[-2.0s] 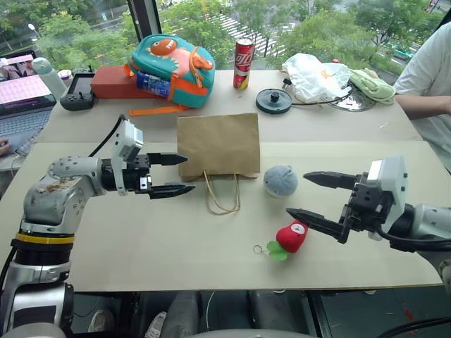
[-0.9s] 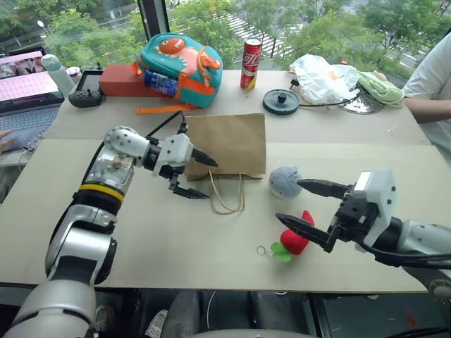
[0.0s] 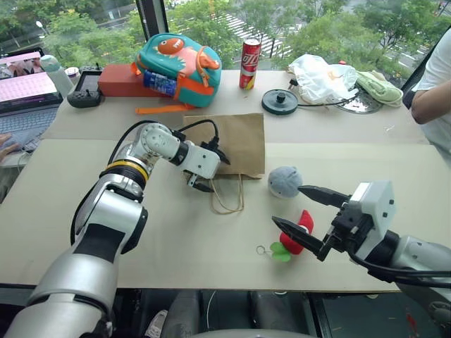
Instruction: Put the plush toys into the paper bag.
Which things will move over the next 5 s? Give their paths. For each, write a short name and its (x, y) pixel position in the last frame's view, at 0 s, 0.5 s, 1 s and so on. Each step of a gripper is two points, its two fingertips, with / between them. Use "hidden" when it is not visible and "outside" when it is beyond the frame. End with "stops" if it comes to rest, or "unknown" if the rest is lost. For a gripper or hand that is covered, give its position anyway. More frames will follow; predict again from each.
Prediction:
brown paper bag: (224, 147) (224, 146) (226, 142) (228, 142) (230, 142) (233, 142) (233, 144) (230, 145) stops
left gripper: (230, 164)/(214, 192) (221, 174)/(218, 177) (233, 154)/(234, 156) (235, 150)/(237, 154) (239, 144)/(240, 146) (246, 137)/(247, 140) (250, 134)/(251, 137) (243, 130)/(243, 134) (241, 129)/(241, 132) stops
right gripper: (297, 188)/(271, 218) (297, 186)/(271, 216) (288, 182)/(264, 213) (261, 195)/(237, 206) (252, 175)/(249, 177) (237, 170)/(233, 173) (224, 156)/(214, 161) (231, 165)/(217, 174) (230, 165)/(216, 174) (254, 175)/(249, 177) (285, 171)/(266, 179)

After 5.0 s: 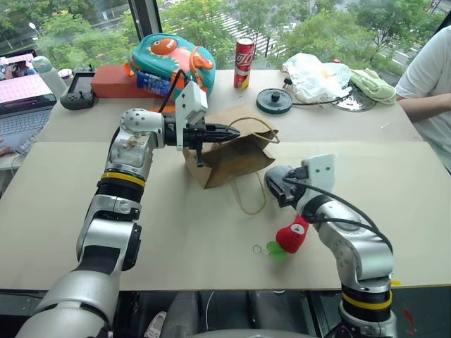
round grey plush toy: (281, 181) (288, 179) (281, 171) (258, 164) (239, 157) (221, 151) (215, 154) stops
red plush keychain with green leaf: (288, 237) (288, 237) (288, 237) (287, 237) (287, 237) (287, 237) (287, 237) (288, 237) (289, 231) (289, 220) (278, 199)
right gripper: (285, 171)/(266, 179) (291, 170)/(274, 175) (285, 166)/(269, 169) (261, 160)/(247, 164) (241, 153)/(228, 157) (230, 146)/(205, 160) (249, 151)/(223, 159) (301, 195)/(273, 204) (305, 218)/(282, 227) (290, 219)/(275, 225) (277, 200)/(267, 204)

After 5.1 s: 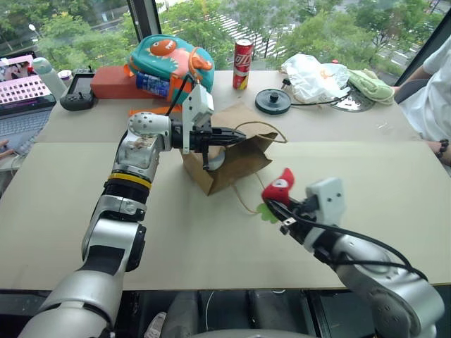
brown paper bag: (227, 147) (227, 147) (225, 146) (224, 146) (223, 147) (223, 148) (222, 147) (224, 146) (228, 153) (233, 164) (231, 167)
round grey plush toy: (216, 156) (217, 156) (218, 156) (218, 157) (218, 158) (218, 160) (218, 160) (220, 155) (220, 157) (221, 165) (221, 170)
red plush keychain with green leaf: (276, 194) (243, 171) (238, 150) (237, 153) (236, 156) (235, 157) (236, 156) (238, 151) (238, 152) (238, 157) (235, 162)
left gripper: (246, 134)/(246, 138) (248, 136)/(249, 139) (249, 134)/(249, 138) (249, 134)/(249, 138) (249, 134)/(249, 138) (249, 134)/(249, 138) (249, 133)/(249, 137) (247, 131)/(248, 134) (248, 129)/(249, 133) (246, 130)/(247, 134) (231, 133)/(233, 142)
right gripper: (274, 196)/(265, 200) (242, 172)/(234, 175) (237, 145)/(230, 149) (249, 150)/(232, 155) (257, 162)/(233, 169) (256, 182)/(233, 192) (253, 190)/(241, 196) (255, 180)/(252, 182) (252, 163)/(250, 166) (247, 148)/(240, 154) (253, 135)/(231, 158)

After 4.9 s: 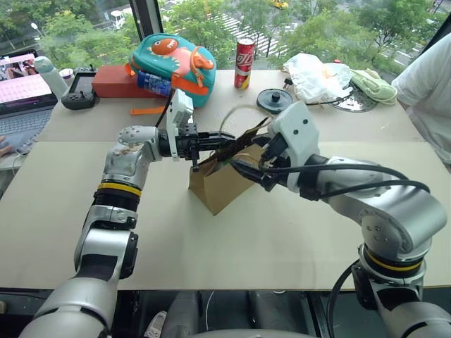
brown paper bag: (231, 168) (232, 165) (232, 164) (231, 165) (236, 169) (239, 165) (240, 164) (237, 164) (233, 163) (237, 167) (237, 175)
left gripper: (235, 137)/(236, 142) (214, 118)/(222, 139) (193, 145)/(202, 166) (192, 158)/(207, 181) (200, 169)/(214, 196) (201, 168)/(221, 192) (206, 165)/(228, 189) (204, 162)/(225, 186) (198, 158)/(221, 181) (211, 167)/(220, 176) (215, 176)/(217, 177)
right gripper: (251, 139)/(230, 161) (263, 120)/(235, 144) (295, 142)/(272, 171) (278, 181)/(262, 213) (289, 161)/(270, 192) (289, 156)/(270, 189) (277, 162)/(259, 193) (249, 165)/(228, 188) (240, 163)/(218, 182) (241, 158)/(219, 179) (256, 156)/(234, 179)

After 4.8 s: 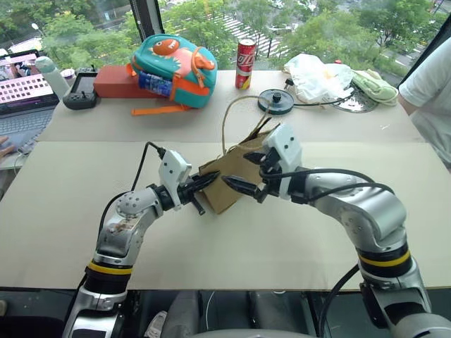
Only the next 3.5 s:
brown paper bag: (239, 169) (235, 185) (230, 201) (227, 215) (224, 214) stops
left gripper: (218, 171)/(221, 173) (211, 183)/(213, 185) (203, 195)/(204, 197) (197, 206)/(197, 209) (187, 195)/(186, 211) (171, 185)/(170, 205) (156, 165)/(161, 182) (143, 148)/(156, 159)
right gripper: (243, 156)/(221, 177) (275, 156)/(254, 180) (307, 156)/(287, 183) (332, 156)/(313, 186) (325, 159)/(307, 189) (321, 166)/(305, 197) (321, 166)/(304, 194) (328, 162)/(304, 182)

